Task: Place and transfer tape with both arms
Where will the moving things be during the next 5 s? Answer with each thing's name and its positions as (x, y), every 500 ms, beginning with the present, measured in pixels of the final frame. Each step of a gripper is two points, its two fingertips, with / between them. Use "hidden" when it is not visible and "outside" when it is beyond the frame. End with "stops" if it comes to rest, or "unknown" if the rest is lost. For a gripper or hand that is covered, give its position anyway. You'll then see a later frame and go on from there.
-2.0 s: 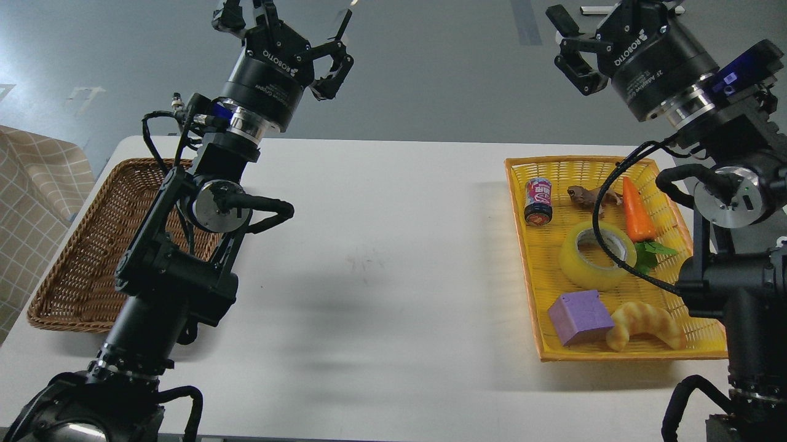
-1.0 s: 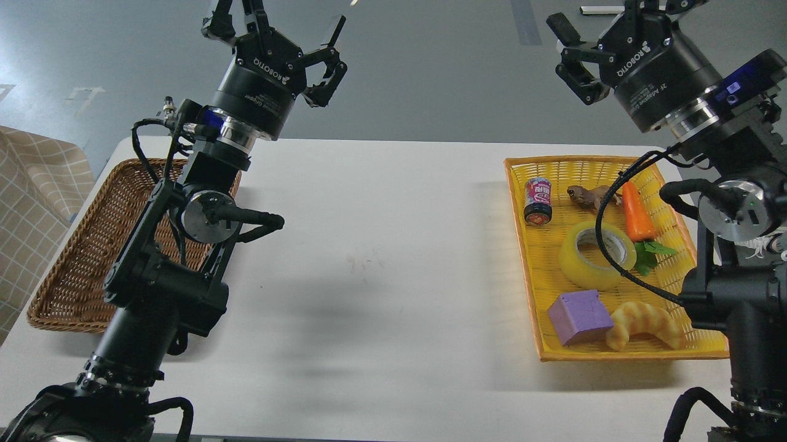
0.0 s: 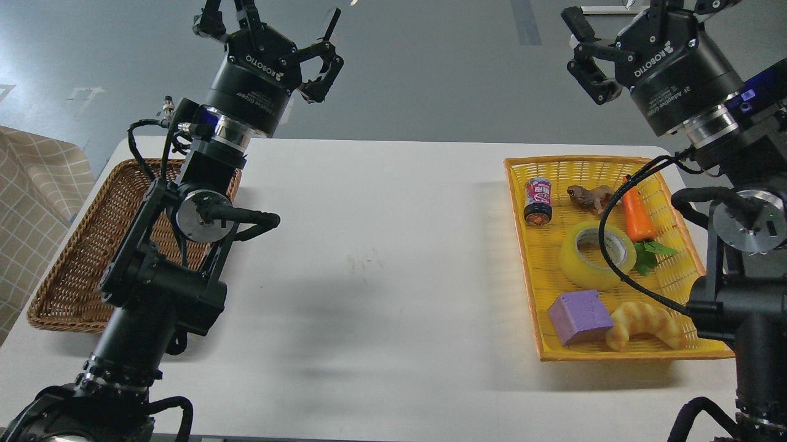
robot's left gripper: outside/(330, 7) outside/(330, 13) outside/(331, 14) outside/(331, 19) outside/(330, 29) outside/(321, 31) outside/(324, 32) outside/(324, 37) stops
robot's right gripper: outside/(571, 3) outside/(578, 31) (675, 61)/(694, 102) (686, 167)/(719, 195) (636, 205)/(678, 219) (629, 224)/(673, 231) (618, 236)/(661, 240) (613, 249)/(652, 254) (604, 250)/(641, 254) (610, 253)/(621, 255) (613, 245)/(623, 246)

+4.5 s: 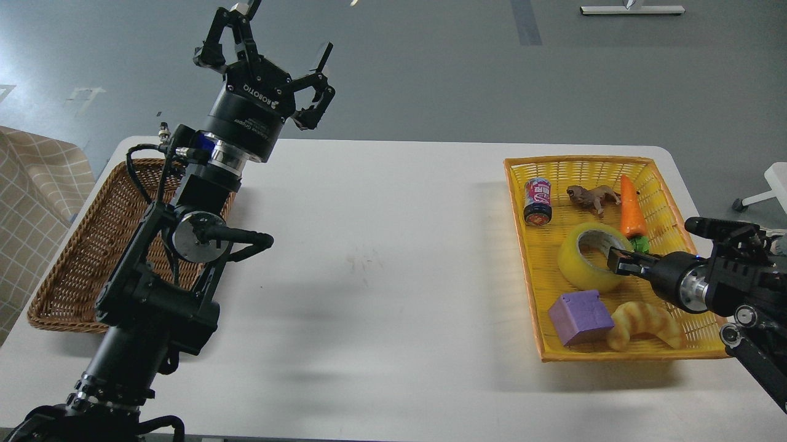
yellow tape roll: (595, 257) (594, 243) (573, 204) (487, 177) (408, 204) (390, 230) (388, 235) (389, 247) (391, 259) stops
robot's left gripper: outside/(322, 41) outside/(325, 42) outside/(326, 46) outside/(330, 47) outside/(323, 48) outside/(315, 44) outside/(308, 44) outside/(297, 44) (228, 4)/(294, 50) outside/(290, 44) (220, 7)/(288, 54)
robot's right gripper: (610, 253)/(621, 255) (613, 245)/(623, 246) (593, 203)/(603, 204) (504, 165)/(513, 165) (424, 196)/(432, 194) (404, 220)/(412, 217) (400, 223)/(409, 219) (398, 237)/(416, 231) (398, 232)/(430, 224) (403, 86)/(447, 98) outside/(532, 52)

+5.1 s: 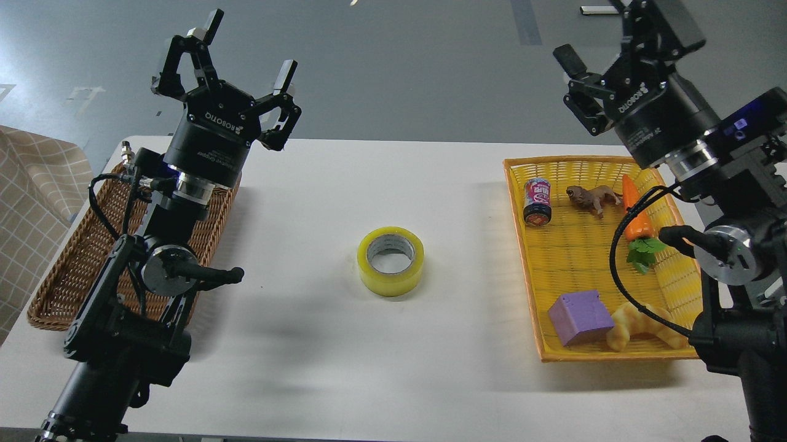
yellow tape roll: (391, 262) (391, 262) (391, 262) (391, 262) (391, 262) (391, 262) (392, 262) (398, 265) (389, 256) (327, 197) (240, 145)
robot's left gripper: (217, 14)/(286, 59) (220, 18)/(264, 67) (348, 142)/(312, 142) (388, 211)/(347, 198) (395, 228)/(355, 216) (405, 238)/(365, 226) (405, 255)/(367, 241) (389, 250)/(389, 250) (380, 238)/(380, 238) (355, 195)/(355, 195) (214, 115)/(214, 115)
robot's right gripper: outside/(568, 41) outside/(599, 36) outside/(597, 46) outside/(601, 23) outside/(625, 17) outside/(636, 17) outside/(652, 14) outside/(654, 14) outside/(655, 21) outside/(652, 23) outside/(646, 28)

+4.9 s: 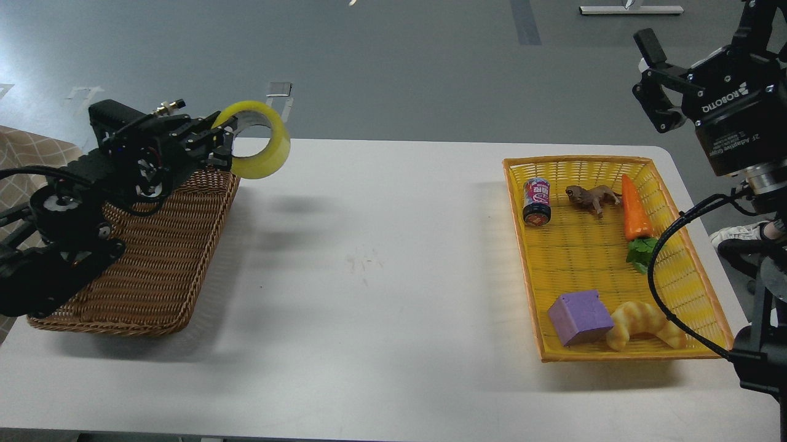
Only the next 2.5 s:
yellow tape roll: (251, 140) (154, 185) (144, 226) (128, 234) stops
robot's left gripper: (231, 121)/(231, 121) (136, 159)/(136, 159) (119, 208)/(119, 208) (123, 225)/(75, 215) (113, 159)/(68, 171) outside/(248, 31)
robot's right gripper: outside/(647, 26) outside/(637, 48) (712, 10)/(635, 69) (712, 15)/(635, 73) (710, 21)/(634, 79) outside/(633, 54)

